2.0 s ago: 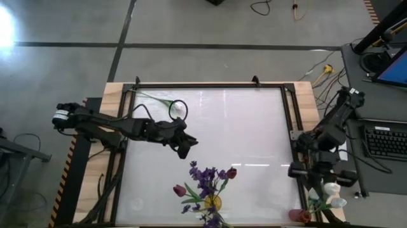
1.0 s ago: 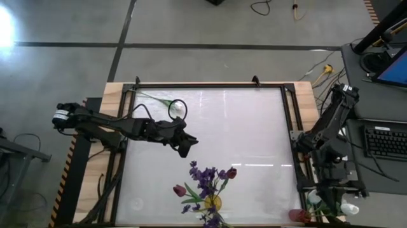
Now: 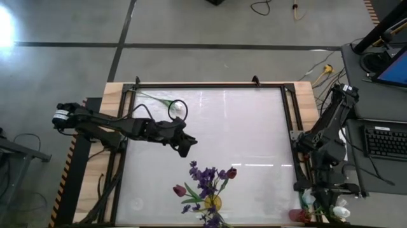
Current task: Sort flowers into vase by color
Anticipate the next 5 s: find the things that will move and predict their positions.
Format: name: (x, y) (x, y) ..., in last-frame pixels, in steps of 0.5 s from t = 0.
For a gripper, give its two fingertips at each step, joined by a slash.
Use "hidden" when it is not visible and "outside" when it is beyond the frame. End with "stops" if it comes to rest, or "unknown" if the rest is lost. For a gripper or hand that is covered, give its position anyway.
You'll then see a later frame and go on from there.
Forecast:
white tulip: (165, 101) (165, 101) (165, 101) (165, 101) (165, 101) (165, 101) (166, 102) (168, 102) (170, 100) (175, 87) (187, 80)
white tulip: (330, 213) (322, 213) (317, 215) stops
robot's left gripper: (195, 140)/(197, 142) (195, 140)/(197, 142) (196, 139)/(197, 141) (188, 124)/(191, 126) (159, 101)/(162, 106) (163, 97)/(163, 101) (169, 101)/(168, 104) (169, 100)/(169, 104) (171, 100)/(170, 105) (175, 92)/(175, 92) (190, 71)/(190, 71)
robot's right gripper: (333, 218)/(331, 218) (337, 219)/(325, 218) (335, 216)/(321, 212) (317, 202)/(301, 192) (293, 171)/(283, 155) (275, 160)/(272, 145) (267, 155)/(267, 141) (265, 154)/(266, 139) (266, 153)/(267, 139) (263, 133)/(267, 119) (257, 110)/(263, 98)

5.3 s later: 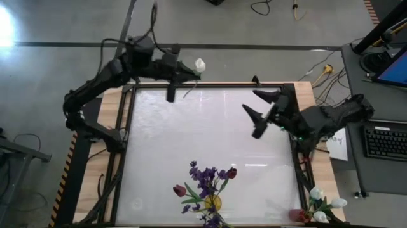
white tulip: (196, 76) (216, 88) (233, 97) (236, 99) (245, 109) (271, 135) (309, 173) (347, 210) (348, 220) (341, 221) (334, 221)
robot's left gripper: (199, 76)/(199, 76) (227, 90)/(227, 90) (237, 96)/(237, 96) (238, 97)/(238, 98) (219, 97)/(218, 109) (208, 104)/(205, 117) (230, 117)/(226, 127) (242, 122)/(239, 132) (243, 119)/(241, 128) (243, 116)/(241, 124) (243, 116)/(241, 124)
robot's right gripper: (243, 105)/(252, 92) (229, 102)/(237, 91) (230, 98)/(236, 90) (233, 92)/(233, 91) (235, 94)/(235, 94) (273, 131)/(273, 130) (312, 186)/(312, 186) (347, 221)/(347, 220) outside outside outside

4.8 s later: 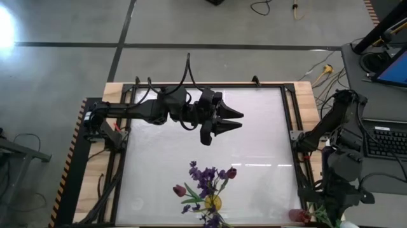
white tulip: (336, 221) (327, 221) (322, 220) (319, 219) (316, 218) (312, 218) stops
robot's left gripper: (243, 116)/(241, 124) (243, 117)/(241, 126) (242, 121)/(240, 129) (242, 120)/(240, 129) (242, 120)/(241, 128) (242, 119)/(241, 127) (239, 109)/(238, 118) (235, 100)/(235, 107) (224, 99)/(223, 105) (191, 97)/(192, 103) (190, 103)/(191, 109)
robot's right gripper: outside (328, 227)/(328, 227) (323, 227)/(323, 227) (324, 227)/(323, 227) outside/(318, 225) (325, 221)/(313, 215) (306, 203)/(297, 196) (263, 174)/(261, 172) (277, 143)/(276, 141) (287, 141)/(286, 139) (277, 145)/(276, 144)

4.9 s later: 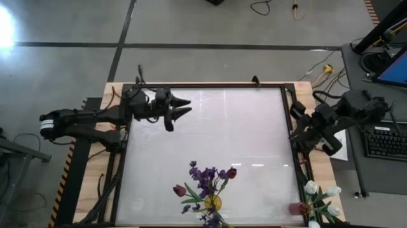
robot's left gripper: (191, 103)/(192, 109) (185, 103)/(187, 108) (184, 113)/(184, 119) (176, 117)/(177, 123) (171, 117)/(172, 123) (166, 114)/(167, 120) (161, 117)/(162, 123) (160, 120)/(161, 126) stops
robot's right gripper: (279, 144)/(278, 143) (271, 144)/(270, 143) (265, 137)/(265, 136) (263, 140)/(263, 139) (261, 142)/(260, 141) (258, 144)/(258, 143) (257, 138)/(256, 137) stops

